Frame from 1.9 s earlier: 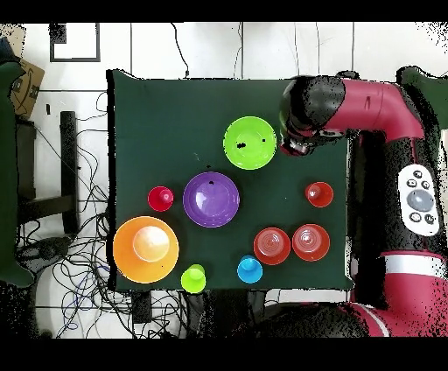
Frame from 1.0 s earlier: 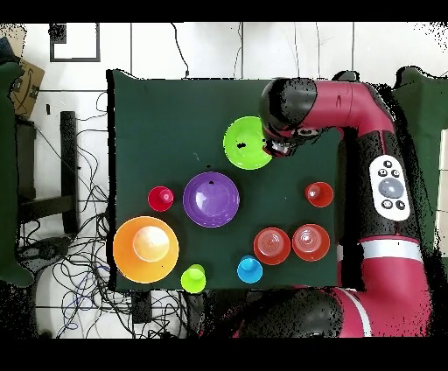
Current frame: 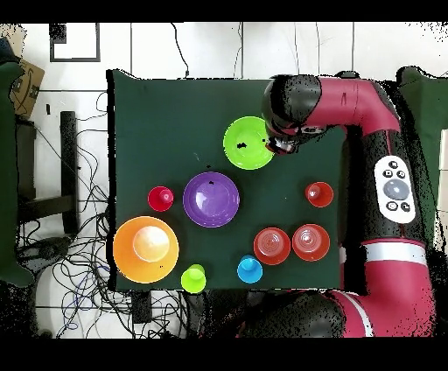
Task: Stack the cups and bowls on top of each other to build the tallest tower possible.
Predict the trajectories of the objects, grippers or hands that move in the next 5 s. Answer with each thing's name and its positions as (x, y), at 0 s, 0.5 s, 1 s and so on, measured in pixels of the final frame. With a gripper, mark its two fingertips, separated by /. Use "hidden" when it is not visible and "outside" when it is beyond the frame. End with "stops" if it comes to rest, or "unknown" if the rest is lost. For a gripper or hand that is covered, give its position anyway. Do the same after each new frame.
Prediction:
gripper: (281, 151)/(286, 137) (283, 152)/(288, 138) (290, 154)/(295, 141) (299, 154)/(304, 141) (319, 158)/(325, 144) (340, 167)/(346, 154) (327, 174)/(333, 161) (319, 182)/(324, 170) (316, 183)/(321, 171) (310, 180)/(314, 168) (306, 171)/(310, 158)

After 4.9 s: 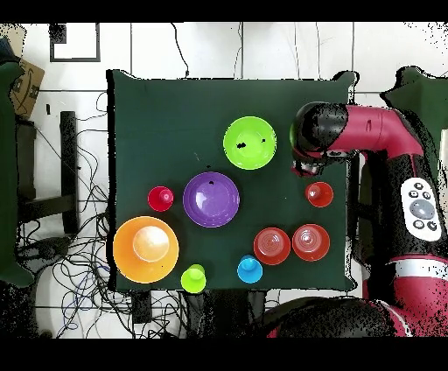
gripper: (304, 173)/(308, 160) (316, 167)/(320, 154) (328, 169)/(332, 155) (329, 172)/(333, 158) (330, 179)/(334, 166) (322, 187)/(326, 174) (316, 194)/(319, 182) (315, 193)/(318, 180) (323, 192)/(325, 179) (326, 196)/(328, 183) (320, 203)/(321, 191)

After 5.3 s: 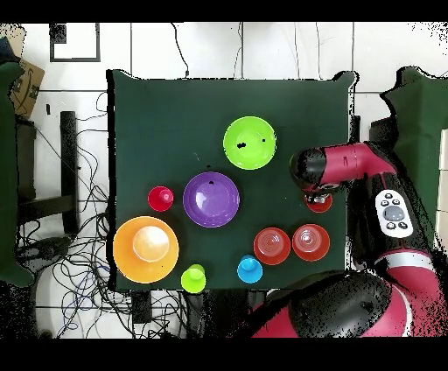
small red cup: (318, 199) (317, 201) (316, 204) (317, 206) (311, 208) (308, 195) (305, 183) (299, 181) (281, 181) (263, 179) (255, 178)
gripper: (320, 203)/(321, 191) (320, 204)/(322, 192) (321, 200)/(321, 200) (319, 202)/(319, 202) (313, 203)/(313, 203) (309, 188)/(309, 188) (307, 172)/(307, 172) (303, 170)/(303, 170) (284, 169)/(284, 169) (266, 163)/(266, 163) (259, 164)/(259, 164)

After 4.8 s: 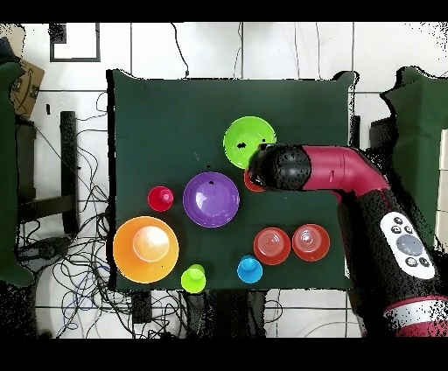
small red cup: (258, 178) (252, 179) (244, 179) (239, 180) (238, 179) (241, 178) (245, 179) (253, 185) (259, 190) (255, 188) (252, 182)
gripper: (261, 164)/(261, 164) (256, 164)/(256, 164) (248, 166)/(248, 166) (241, 168)/(241, 168) (240, 167)/(240, 167) (242, 164)/(242, 164) (246, 166)/(246, 166) (257, 173)/(257, 173) (265, 178)/(265, 178) (261, 176)/(261, 176) (257, 169)/(257, 169)

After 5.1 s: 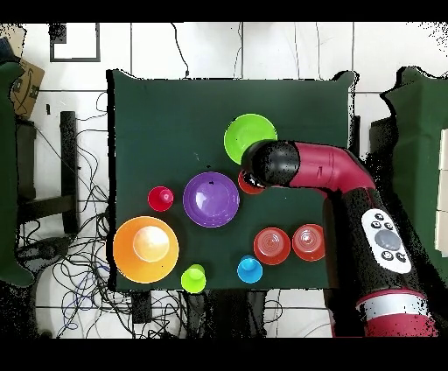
small red cup: (251, 181) (251, 180) (251, 179) (251, 174) (253, 166) (254, 162) (251, 162) (248, 162) (247, 162) (248, 159) (250, 154)
green bowl: (251, 140) (251, 140) (251, 140) (251, 140) (251, 140) (251, 140) (250, 142) (249, 147) (249, 149) (249, 148) (251, 143)
gripper: (258, 167)/(258, 167) (258, 167)/(258, 167) (257, 165)/(257, 165) (258, 157)/(258, 157) (260, 150)/(260, 150) (258, 150)/(258, 150) (253, 150)/(253, 150) (251, 150)/(251, 150) (250, 150)/(250, 150) (252, 146)/(252, 146) (255, 138)/(255, 138)

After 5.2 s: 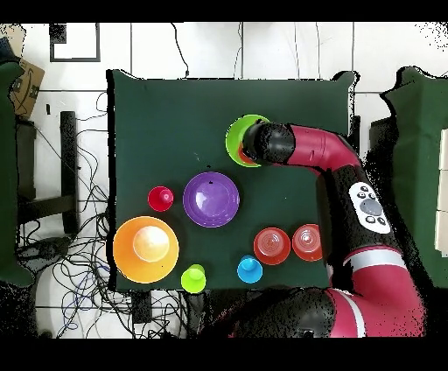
gripper: (255, 138)/(255, 138) (255, 138)/(255, 138) (252, 138)/(252, 138) (251, 138)/(251, 138) (250, 139)/(250, 139) (250, 139)/(250, 139) (253, 136)/(253, 136) (258, 130)/(258, 130) (260, 130)/(260, 130) (259, 147)/(264, 136) (263, 152)/(269, 140)

